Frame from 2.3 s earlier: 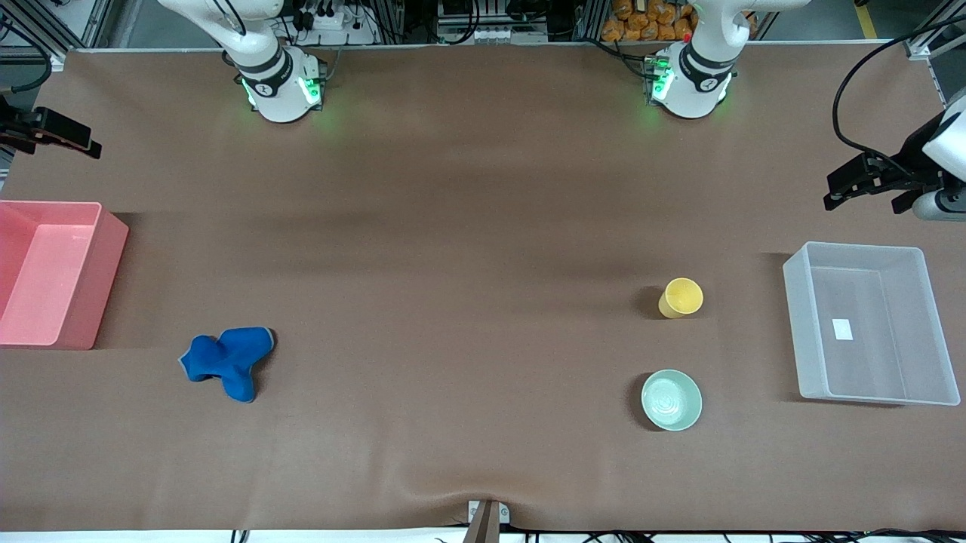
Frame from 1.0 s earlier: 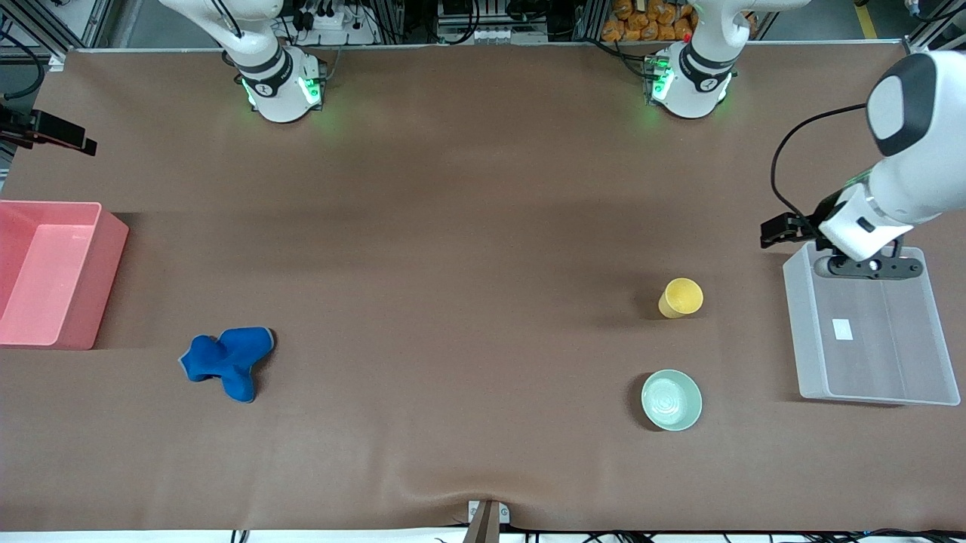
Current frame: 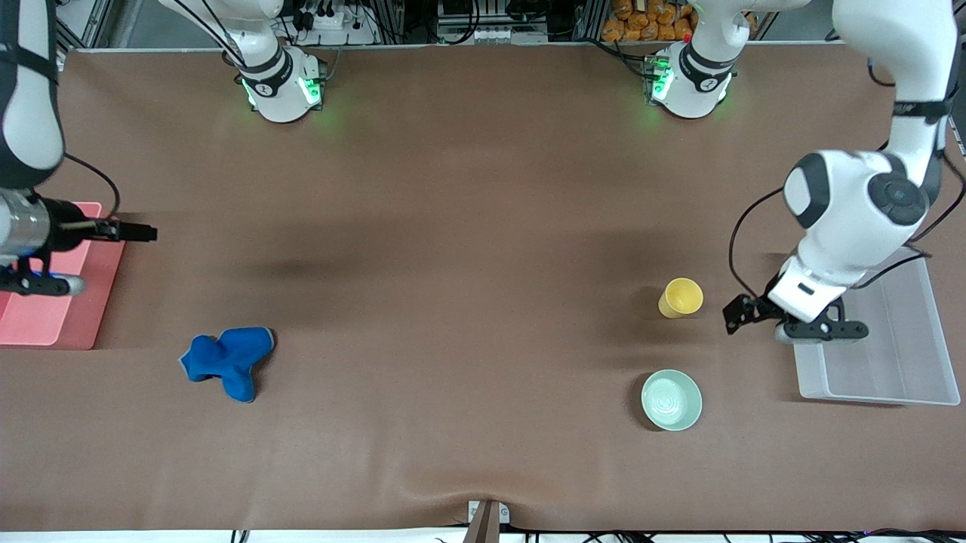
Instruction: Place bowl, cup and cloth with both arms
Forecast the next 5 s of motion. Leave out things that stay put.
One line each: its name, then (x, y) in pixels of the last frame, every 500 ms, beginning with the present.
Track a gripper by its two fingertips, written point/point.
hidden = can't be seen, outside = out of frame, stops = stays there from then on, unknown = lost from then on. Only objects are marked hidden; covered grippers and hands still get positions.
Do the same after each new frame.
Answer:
light green bowl: (672, 400) (672, 400) (672, 400) (674, 401) (688, 407) (703, 413) (747, 385) (802, 344) (857, 303) (851, 295) (840, 292)
robot's left gripper: (730, 331)/(776, 331) (724, 383)/(768, 380) (703, 396)/(743, 392) (689, 398)/(721, 395) (697, 402)/(703, 402) (716, 415)/(717, 415) (795, 387)/(796, 386) (883, 332)/(885, 332) (894, 303)/(895, 303) (870, 295)/(871, 295) (858, 297)/(859, 297)
robot's right gripper: (106, 230)/(154, 233) (129, 275)/(176, 265) (142, 322)/(184, 302) (144, 352)/(182, 328) (159, 363)/(195, 337) (174, 367)/(209, 342) (188, 369)/(222, 346) (210, 360)/(222, 353) (217, 356)/(218, 356) (217, 356)/(218, 355) (204, 345)/(205, 345)

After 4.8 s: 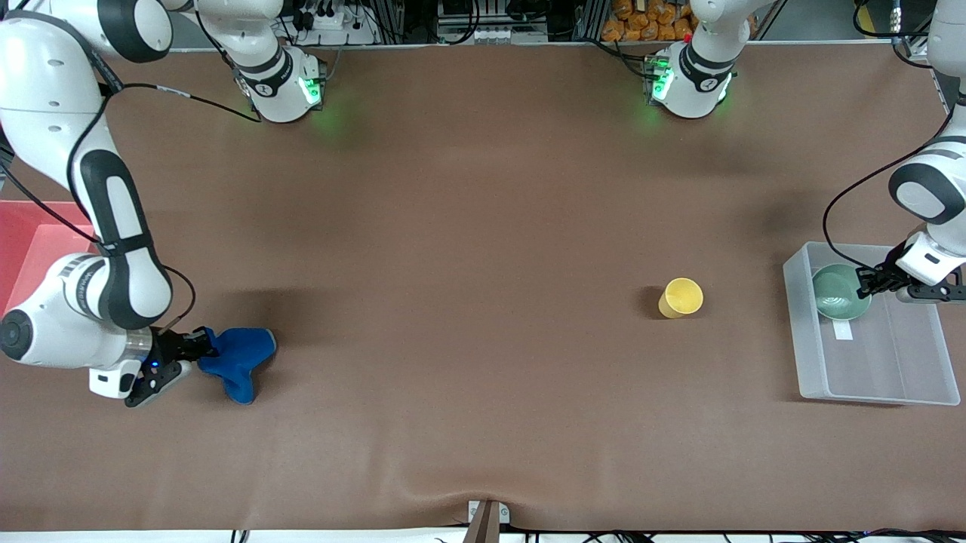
yellow cup: (681, 299) (681, 299) (681, 299) (681, 299) (681, 299) (681, 299) (682, 299) (693, 304) (769, 314) (860, 327) (879, 346)
blue cloth: (235, 359) (177, 335) (103, 272) (49, 230) (16, 215) (14, 241) (16, 271) (28, 258) (50, 233) (52, 240) (54, 248)
robot's left gripper: (862, 296)/(863, 296) (854, 299)/(868, 301) (867, 307)/(912, 315) (825, 314)/(870, 318) (721, 313)/(763, 311) (685, 302)/(723, 299) (689, 295)/(710, 294) (705, 302)/(706, 302) (800, 311)/(801, 311) (888, 328)/(889, 328) (907, 347)/(908, 347)
robot's right gripper: (214, 353)/(215, 353) (155, 321)/(156, 320) (73, 250)/(74, 250) (8, 200)/(9, 199) outside outside outside outside (30, 219)/(31, 218) (32, 232)/(33, 231) (35, 240)/(38, 239)

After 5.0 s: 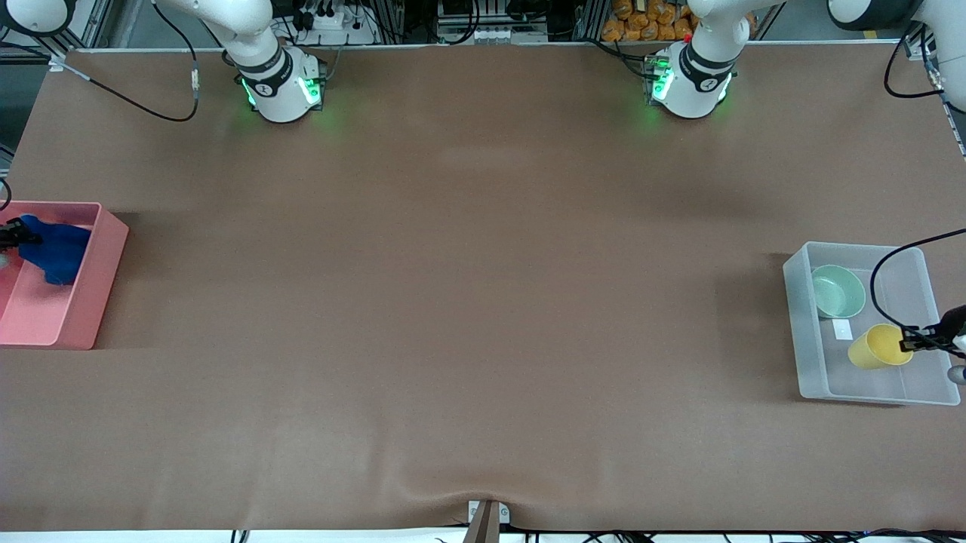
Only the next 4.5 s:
yellow cup: (880, 347) (867, 352) (854, 357) stops
robot's left gripper: (905, 347)/(906, 347) (880, 354)/(881, 354) (869, 358)/(877, 359) (872, 361)/(915, 364) (861, 333)/(910, 334) (818, 318)/(870, 317) (831, 249)/(886, 249) (837, 232)/(895, 234) (860, 228)/(925, 232) (856, 221)/(921, 225)
robot's right gripper: (34, 241)/(39, 238) outside/(29, 233) outside/(12, 226) (5, 245)/(49, 230) (66, 236)/(111, 226) (129, 230)/(177, 226) (120, 218)/(171, 214) (94, 197)/(149, 196) (68, 189)/(128, 188) (62, 182)/(126, 179)

